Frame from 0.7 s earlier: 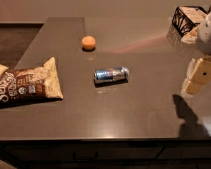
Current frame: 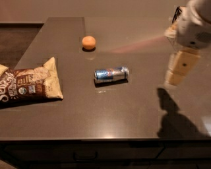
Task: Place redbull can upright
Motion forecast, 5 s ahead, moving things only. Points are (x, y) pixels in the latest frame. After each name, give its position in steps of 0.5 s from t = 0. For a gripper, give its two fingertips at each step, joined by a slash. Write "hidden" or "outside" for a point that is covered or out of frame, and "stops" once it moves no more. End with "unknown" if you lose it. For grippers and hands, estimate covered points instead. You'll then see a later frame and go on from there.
blue and silver Red Bull can: (111, 75) (111, 75) (111, 75) (111, 75) (111, 75) (111, 73) (115, 65) (120, 56) (120, 51) (117, 50) (114, 53)
robot gripper: (168, 87)/(165, 34) (141, 78)/(136, 34) (123, 80)/(119, 44) (114, 85)/(111, 56) (112, 84)/(110, 64) (110, 82)/(110, 68) (113, 73)/(114, 60) (116, 63)/(118, 51) (115, 58)/(117, 47) (111, 56)/(114, 46) (108, 59)/(111, 48)

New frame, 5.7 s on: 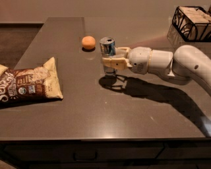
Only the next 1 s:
blue and silver Red Bull can: (109, 56) (108, 58) (106, 60)
robot gripper: (103, 62)/(106, 51) (101, 63)/(105, 53) (100, 65)/(105, 55)

